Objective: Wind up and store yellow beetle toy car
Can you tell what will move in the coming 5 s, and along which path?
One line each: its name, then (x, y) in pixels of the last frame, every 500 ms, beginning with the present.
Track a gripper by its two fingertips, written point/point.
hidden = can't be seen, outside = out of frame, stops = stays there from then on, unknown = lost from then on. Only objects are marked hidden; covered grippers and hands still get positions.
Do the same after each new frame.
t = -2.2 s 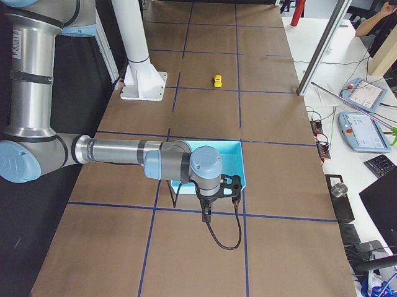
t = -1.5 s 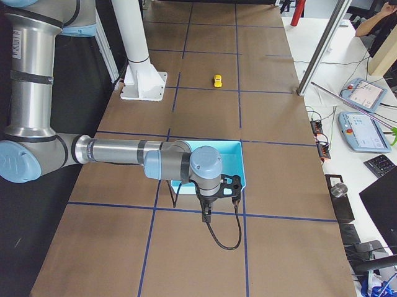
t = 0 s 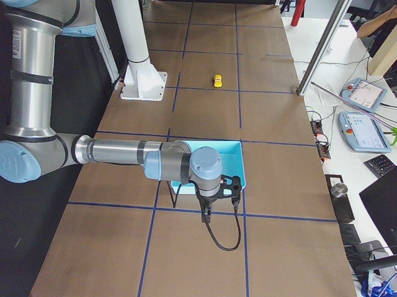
robot's left gripper: outside (239, 1)/(233, 6) (239, 20)/(230, 24) (235, 37)/(223, 38) (232, 51)/(219, 50) (229, 64)/(216, 62) (227, 70)/(215, 68) (228, 72)/(215, 71) (227, 75)/(214, 74) (225, 76)/(213, 75) (225, 78)/(212, 76)

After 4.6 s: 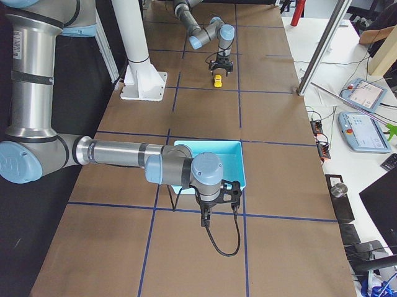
robot's left gripper: (225, 76)/(212, 75) (225, 78)/(212, 77) (223, 80)/(211, 79) (222, 80)/(212, 80) (220, 81)/(214, 80) stops
robot's right gripper: (209, 197)/(207, 220) (210, 197)/(209, 220) (210, 196)/(209, 219) (210, 197)/(209, 220) (210, 197)/(209, 220) (210, 197)/(209, 220) (212, 192)/(212, 214) stops

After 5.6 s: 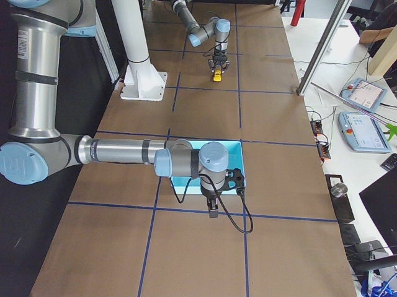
yellow beetle toy car: (217, 75) (217, 72) (218, 70) (217, 79) (215, 95) (213, 110) (213, 115) (212, 119) stops
robot's left gripper: (221, 76)/(214, 75) (221, 73)/(214, 73) (222, 68)/(215, 67) (225, 64)/(212, 62) (226, 61)/(213, 60) (224, 51)/(212, 50) (229, 30)/(217, 32) (233, 13)/(225, 18) outside/(229, 4) outside outside
robot's right gripper: (209, 191)/(212, 213) (208, 193)/(211, 215) (208, 194)/(210, 216) (207, 196)/(209, 218) (207, 196)/(209, 218) (207, 197)/(208, 219) (206, 198)/(208, 220) (207, 198)/(208, 220) (211, 188)/(215, 209) (221, 157)/(231, 175) (222, 130)/(234, 142)

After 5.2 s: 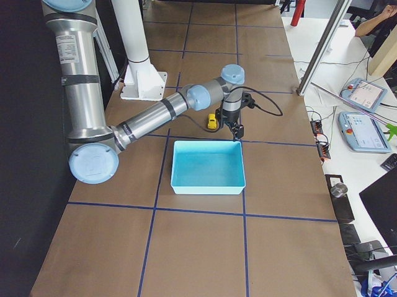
robot's right gripper: (224, 115)/(238, 124) (220, 100)/(237, 103) (216, 105)/(232, 106) (215, 108)/(231, 108) (213, 109)/(229, 108) (211, 114)/(227, 113) (208, 118)/(223, 118) (205, 119)/(220, 119) (209, 119)/(216, 119) (212, 115)/(220, 115) (210, 114)/(218, 114)

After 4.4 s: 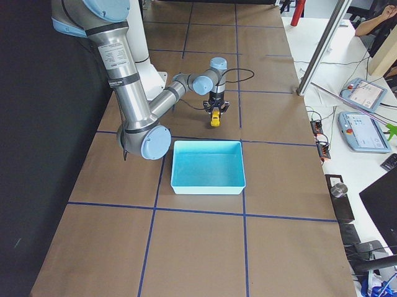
yellow beetle toy car: (215, 118) (212, 126) (209, 135) (203, 151) (200, 163) (199, 166) (199, 169) (198, 171) (198, 171) (198, 171) hidden
robot's right gripper: (212, 116)/(219, 116) (211, 111)/(219, 111) (205, 132)/(213, 132) (197, 155)/(205, 154) (196, 167)/(205, 167) (196, 169)/(204, 169) (193, 166)/(207, 165) (195, 163)/(213, 164) (200, 166)/(217, 177) (203, 169)/(208, 189) (199, 181)/(197, 203)

